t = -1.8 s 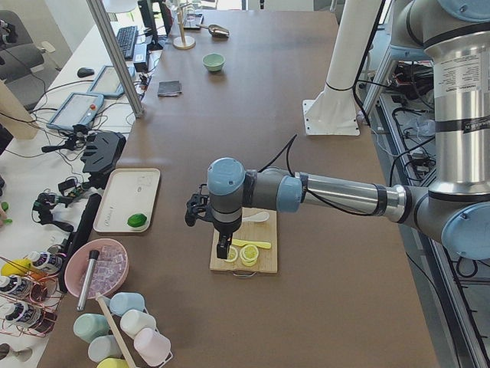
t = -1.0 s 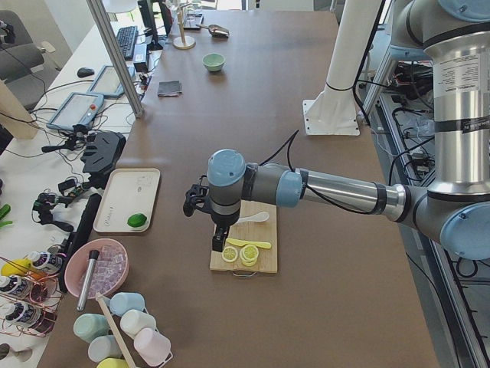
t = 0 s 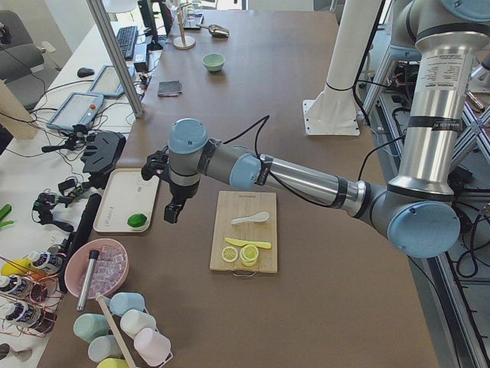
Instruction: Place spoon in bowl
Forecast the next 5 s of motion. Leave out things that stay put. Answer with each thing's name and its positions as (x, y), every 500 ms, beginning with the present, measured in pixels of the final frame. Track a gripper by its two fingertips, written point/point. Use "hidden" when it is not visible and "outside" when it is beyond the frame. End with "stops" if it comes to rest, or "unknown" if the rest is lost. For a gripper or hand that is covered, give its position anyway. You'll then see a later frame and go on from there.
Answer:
green bowl: (214, 62) (214, 62) (214, 62) (214, 62) (219, 74) (228, 91) (237, 108) (241, 115) stops
robot's left gripper: (175, 221)/(189, 199) (169, 214)/(185, 193) (171, 213)/(186, 192) (172, 213)/(187, 193) (172, 213)/(187, 192) (173, 211)/(188, 191) (175, 206)/(189, 186) (178, 205)/(191, 185) (201, 222)/(206, 199) (231, 227)/(228, 205) (241, 229)/(239, 211)
robot's right gripper: (238, 13)/(234, 8) (230, 32)/(229, 26) (222, 58)/(224, 52) (221, 67)/(223, 63) (221, 67)/(221, 67) (223, 84)/(223, 84) (244, 111)/(245, 111) (246, 114)/(249, 111) (222, 89)/(228, 82) (212, 49)/(214, 42) (220, 26)/(221, 21)

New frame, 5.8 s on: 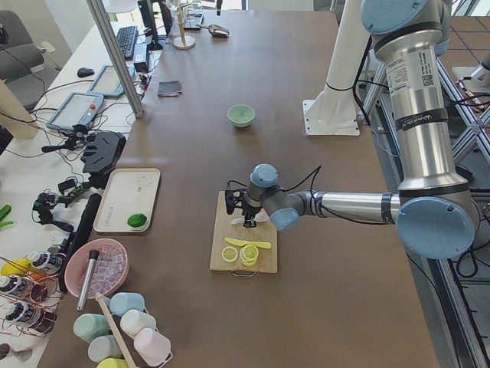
white spoon: (252, 218) (244, 198) (235, 179) (231, 148) (231, 122) hidden hidden hidden (235, 118) stops
robot's left gripper: (245, 226)/(244, 216) (245, 223)/(244, 220) (237, 198)/(237, 195) (222, 149)/(221, 146) (231, 120)/(230, 117) (237, 118)/(235, 113) (225, 129)/(222, 115) (208, 173)/(213, 156) (211, 235)/(221, 213) (218, 269)/(226, 243) (219, 272)/(226, 245)
robot's right gripper: (222, 24)/(223, 20) (222, 25)/(223, 20) (225, 25)/(226, 20) (232, 24)/(233, 19) (235, 23)/(236, 18) (236, 23)/(237, 18) (241, 24)/(241, 18) (247, 24)/(246, 18) (252, 15)/(251, 9) stops

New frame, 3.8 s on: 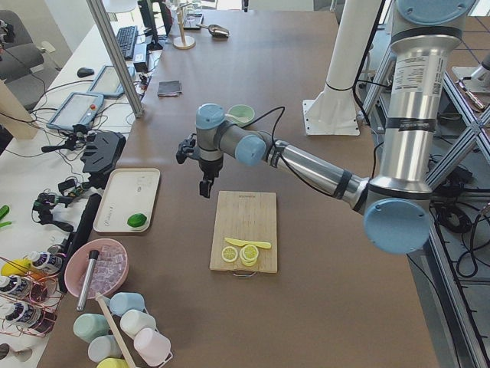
robot's left gripper: (208, 206)/(217, 187) (216, 258)/(225, 233) (219, 272)/(226, 245) (221, 272)/(228, 245) stops

